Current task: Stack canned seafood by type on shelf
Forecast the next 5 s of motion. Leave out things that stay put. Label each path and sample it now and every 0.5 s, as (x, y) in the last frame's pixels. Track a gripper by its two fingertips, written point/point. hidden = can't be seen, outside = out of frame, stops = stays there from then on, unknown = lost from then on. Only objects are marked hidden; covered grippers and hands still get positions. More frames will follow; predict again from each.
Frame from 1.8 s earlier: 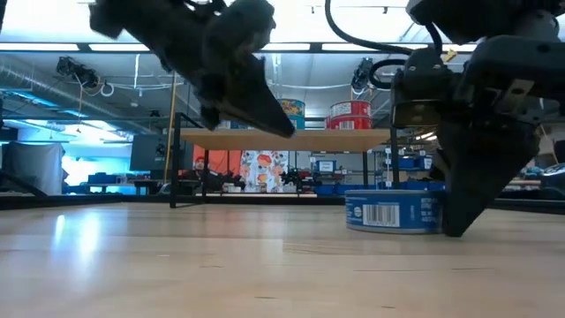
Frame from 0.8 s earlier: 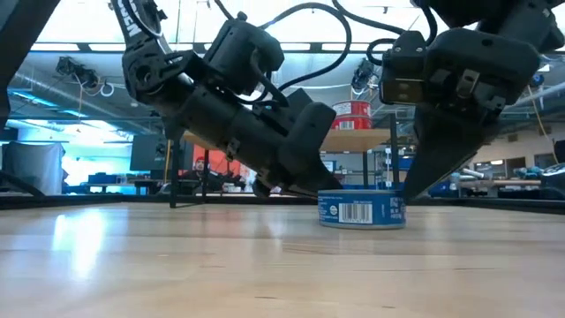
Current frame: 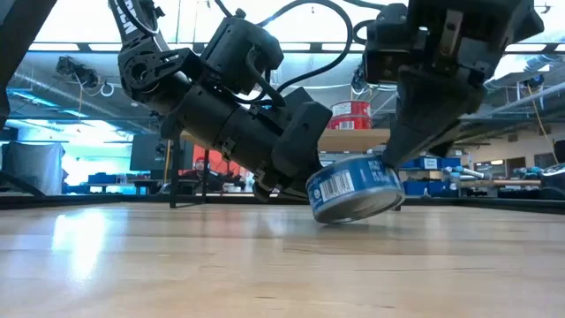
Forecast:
blue tuna can: (356, 189) (341, 181) (333, 193) (325, 204) (328, 207) (331, 193) (336, 186) (340, 182) stops
robot's left gripper: (350, 200)/(350, 200) (356, 174)/(357, 174) (347, 158)/(347, 158) (323, 161)/(323, 161) (320, 197)/(320, 197) (319, 207)/(319, 207) (329, 202)/(329, 202) (318, 210)/(320, 209) (297, 138)/(298, 138) (282, 134)/(282, 133) (308, 107)/(320, 82)
robot's right gripper: (381, 167)/(381, 168) (351, 147)/(351, 148) (335, 150)/(336, 151) (340, 151)/(340, 151) (345, 198)/(345, 198) (344, 192)/(344, 192) (328, 137)/(328, 138) (329, 138)/(329, 139) (377, 119)/(377, 120) (334, 164)/(334, 165) (371, 81)/(371, 82)

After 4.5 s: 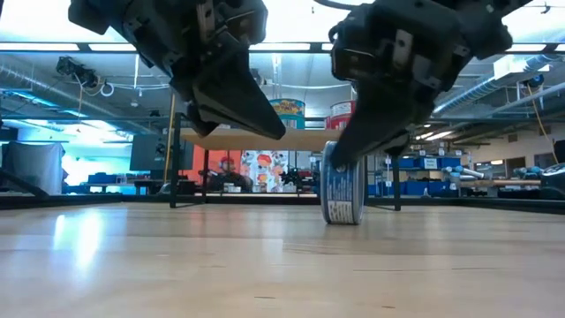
blue tuna can: (343, 183) (342, 183) (342, 183) (347, 183) (360, 183) (381, 183) (391, 183) (380, 183) (365, 176) (353, 159) (342, 142)
robot's left gripper: (282, 134)/(282, 133) (308, 107)/(320, 82) (341, 115)/(379, 80) (333, 130)/(383, 105) (315, 151)/(378, 125) (350, 109)/(398, 92) (382, 114)/(411, 94) (381, 140)/(401, 128) (366, 155)/(380, 152) (364, 172)/(376, 172) (358, 153)/(368, 151)
robot's right gripper: (334, 164)/(334, 165) (371, 81)/(371, 82) (439, 51)/(438, 52) (456, 33)/(455, 35) (456, 32)/(455, 33) (460, 30)/(458, 33) (459, 35)/(457, 38) (454, 39)/(451, 43) stops

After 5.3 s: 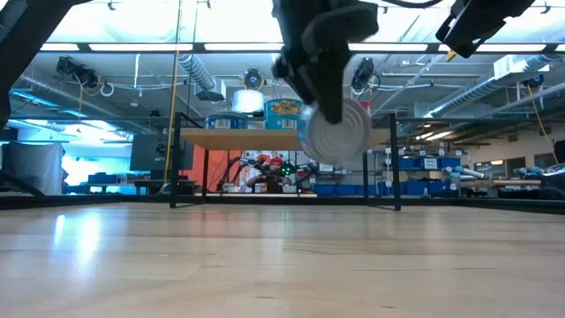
blue tuna can: (335, 132) (298, 104) (290, 90) (247, 71) (225, 78) (226, 100) (226, 102) (226, 102) (225, 101) stops
robot's left gripper: (328, 123)/(337, 123) (288, 95)/(296, 98) (299, 78)/(310, 76) (239, 48)/(249, 46) (218, 69)/(225, 73) (222, 94)/(226, 99) (223, 98)/(226, 104) (221, 102)/(225, 108) (219, 103)/(224, 109) (216, 104)/(220, 109) (215, 104)/(220, 109)
robot's right gripper: (452, 41)/(450, 45) (450, 42)/(447, 46) (449, 43)/(446, 46) (439, 47)/(437, 50) (427, 56)/(425, 58) (414, 63)/(413, 65) (407, 68)/(407, 70) stops

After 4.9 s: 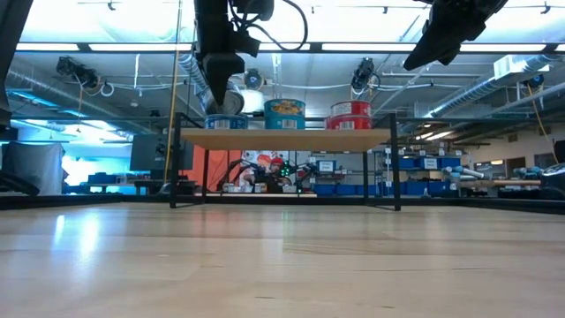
blue tuna can: (222, 100) (217, 105) (217, 105) (228, 103) (238, 101) (251, 120) (262, 184) (274, 192) (334, 227) stops
robot's left gripper: (216, 104)/(219, 109) (211, 105)/(221, 114) (219, 94)/(230, 100) (228, 75)/(228, 75) (232, 105)/(232, 105) (235, 94)/(235, 94) (264, 48)/(264, 48) outside (242, 94)/(242, 94) (233, 171)/(233, 171) (292, 213)/(292, 213)
robot's right gripper: (406, 67)/(406, 69) (407, 67)/(406, 69) (407, 67)/(406, 69) (408, 67)/(407, 69) (411, 69)/(410, 71) (410, 68)/(409, 70) (412, 66)/(411, 68) (425, 36)/(423, 40) (438, 15)/(437, 16) (480, 118)/(477, 120) (421, 260)/(420, 260)

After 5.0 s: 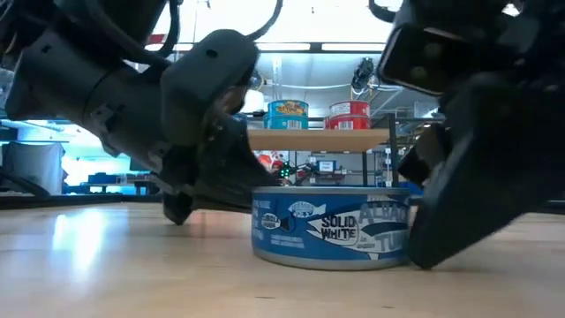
blue tuna can: (331, 228) (322, 162) (304, 168) (303, 169) (309, 169) (313, 170) (313, 170) (313, 170) (313, 170) (296, 172) (251, 114)
robot's left gripper: (292, 213)/(292, 213) (314, 213)/(314, 213) (320, 210)/(321, 210) (316, 218)/(321, 209) (298, 190)/(311, 164) (259, 42)/outside (282, 42)/outside (251, 125)/(311, 48) (257, 151)/(315, 94) (271, 140)/(297, 114) (233, 92)/(242, 72)
robot's right gripper: (421, 260)/(420, 260) (351, 117)/(350, 120) (335, 109)/(336, 111) (346, 110)/(345, 118) (348, 107)/(347, 117) (353, 112)/(351, 126) (354, 117)/(352, 130) (355, 117)/(353, 131) (355, 117)/(353, 131) (355, 117)/(353, 131) (390, 44)/(386, 58)

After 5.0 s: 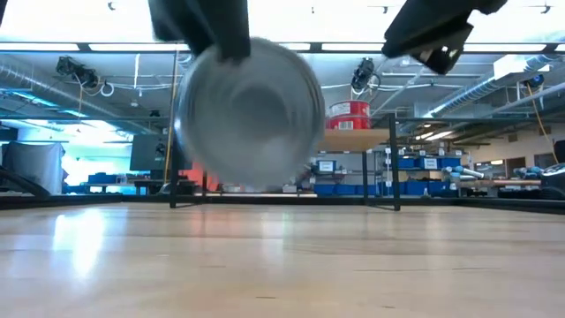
blue tuna can: (251, 114) (257, 24) (249, 48) (218, 83) (206, 99) (224, 89) (244, 93) (231, 95) (231, 94) (226, 102) (224, 102)
blue tuna can: hidden (215, 122) (215, 122) (215, 122) (237, 122) (248, 123) (246, 122) (234, 121) (229, 120) stops
robot's left gripper: (233, 92)/(242, 72) (247, 10)/(255, 0) (244, 36)/(252, 34) (222, 68)/(227, 70) (197, 85)/(201, 89) (201, 85)/(204, 89) (241, 86)/(246, 89) (221, 85)/(225, 88) (226, 84)/(230, 87) (220, 92)/(224, 96) (217, 90)/(222, 96)
robot's right gripper: (390, 44)/(386, 58) (402, 25)/(399, 36) (423, 55)/(419, 63) (452, 66)/(446, 71) (428, 68)/(425, 72) (423, 66)/(421, 70) (419, 67)/(416, 71) stops

